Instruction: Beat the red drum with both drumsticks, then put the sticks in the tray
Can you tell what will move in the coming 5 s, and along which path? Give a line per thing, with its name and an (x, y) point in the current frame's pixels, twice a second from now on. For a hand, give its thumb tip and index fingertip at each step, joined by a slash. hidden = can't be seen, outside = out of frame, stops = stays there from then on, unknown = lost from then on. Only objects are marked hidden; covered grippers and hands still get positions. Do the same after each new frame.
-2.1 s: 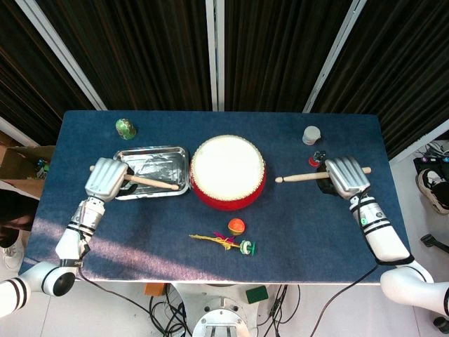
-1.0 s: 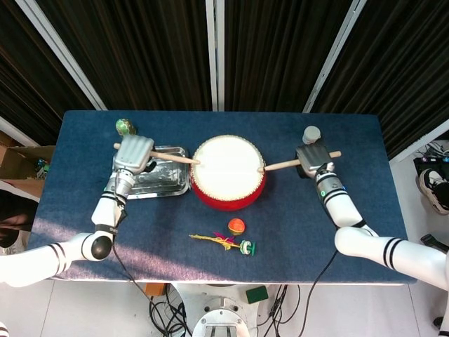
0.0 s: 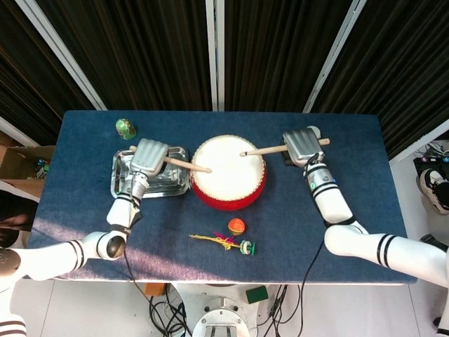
wooden drumstick: (170, 159) (170, 154) (167, 152) (137, 152) (117, 161) (121, 173) (124, 184) (125, 184) (125, 184) (126, 182) (125, 186)
wooden drumstick: (285, 148) (279, 159) (279, 146) (290, 151) (312, 145) (311, 151) (302, 157) (286, 168) (252, 179) (234, 180) (229, 181)
left robot hand: (163, 169)/(166, 157) (163, 165)/(166, 152) (160, 162)/(163, 149) (132, 163)/(132, 149) (114, 172)/(112, 158) (115, 180)/(115, 158) (115, 182)/(117, 142) (136, 186)/(142, 147) (170, 194)/(179, 155) (184, 203)/(199, 171) (201, 199)/(209, 176)
right robot hand: (283, 156)/(283, 143) (279, 166)/(277, 154) (276, 154)/(278, 141) (288, 159)/(288, 146) (308, 153)/(311, 139) (307, 159)/(309, 146) (300, 166)/(300, 152) (285, 176)/(286, 163) (250, 186)/(251, 174) (232, 187)/(234, 175) (226, 187)/(229, 176)

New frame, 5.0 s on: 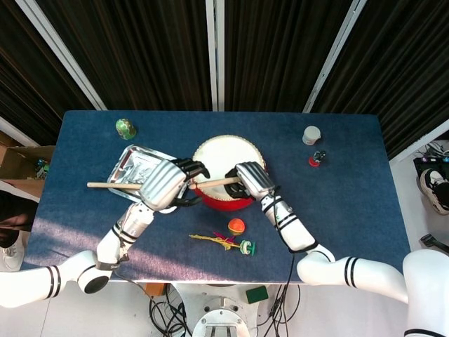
wooden drumstick: (229, 181) (225, 181) (223, 182) (222, 182) (215, 184) (182, 184) (142, 176) (132, 171) (139, 171) (148, 177) (156, 178)
left robot hand: (201, 199)/(209, 176) (208, 192)/(213, 179) (211, 190)/(213, 181) (212, 190)/(211, 183) (207, 190)/(202, 185) (177, 176)/(167, 176) (131, 156)/(120, 157) (117, 152)/(106, 153) (123, 159)/(111, 160) (129, 166)/(119, 155) (118, 173)/(108, 142)
right robot hand: (226, 187)/(229, 176) (221, 187)/(224, 176) (219, 188)/(221, 177) (220, 190)/(224, 176) (226, 192)/(227, 154) (249, 189)/(250, 133) (274, 186)/(282, 127) (286, 186)/(298, 126) (293, 185)/(308, 127) (297, 186)/(313, 128) (307, 188)/(321, 131)

